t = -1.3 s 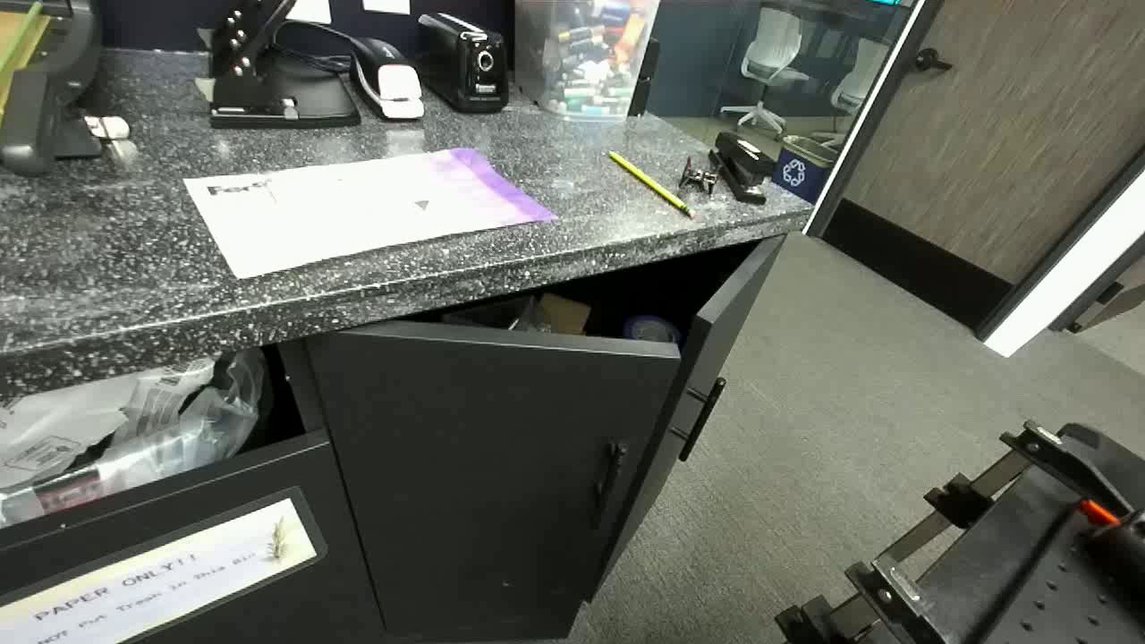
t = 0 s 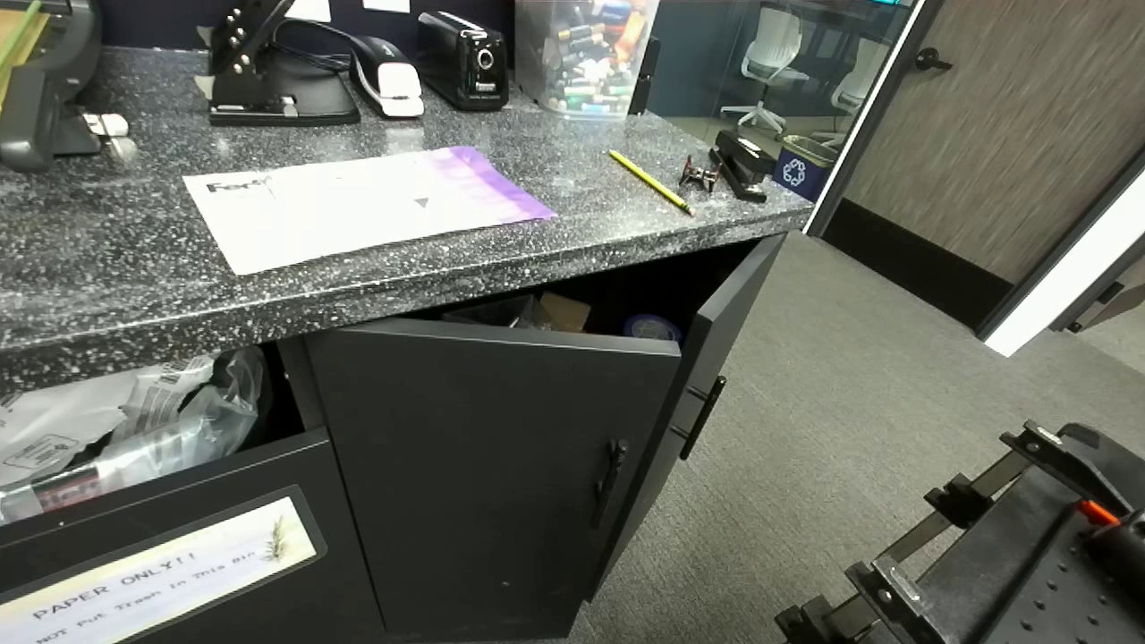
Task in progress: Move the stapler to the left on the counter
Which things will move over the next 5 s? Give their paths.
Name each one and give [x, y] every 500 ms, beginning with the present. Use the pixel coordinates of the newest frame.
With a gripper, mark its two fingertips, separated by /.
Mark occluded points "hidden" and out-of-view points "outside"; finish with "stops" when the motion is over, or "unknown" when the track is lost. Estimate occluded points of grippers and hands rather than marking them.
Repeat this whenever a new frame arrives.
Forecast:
black stapler: [742, 163] [742, 163] [742, 163] [742, 163] [742, 163] [742, 163] [742, 163] [736, 160] [728, 153] [714, 123] [670, 103]
black robot gripper: outside outside outside [893, 55]/[954, 76] [815, 91]/[874, 106] [778, 119]/[833, 132] [744, 123]/[798, 138] [734, 134]/[769, 147] [723, 139]/[743, 151] [713, 107]/[733, 118] [671, 87]/[694, 95]

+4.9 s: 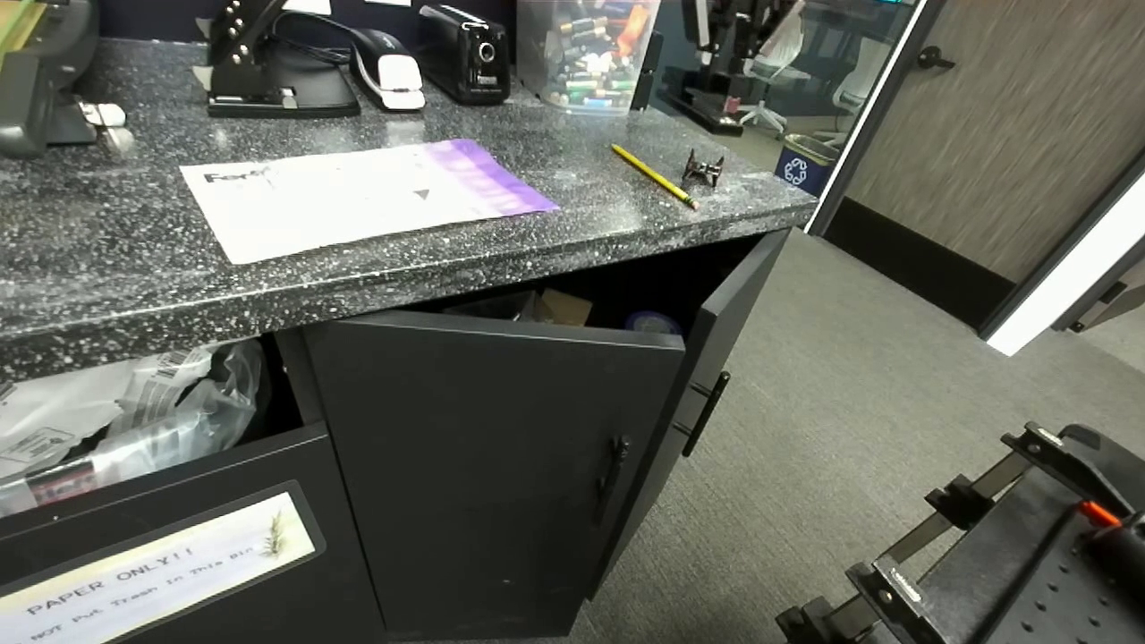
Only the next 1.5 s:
black stapler: [703, 100] [593, 120] [587, 154] [601, 165]
black robot gripper: [705, 84]/[726, 93] [592, 103]/[618, 110] [589, 138]/[615, 146] [603, 153]/[628, 164]

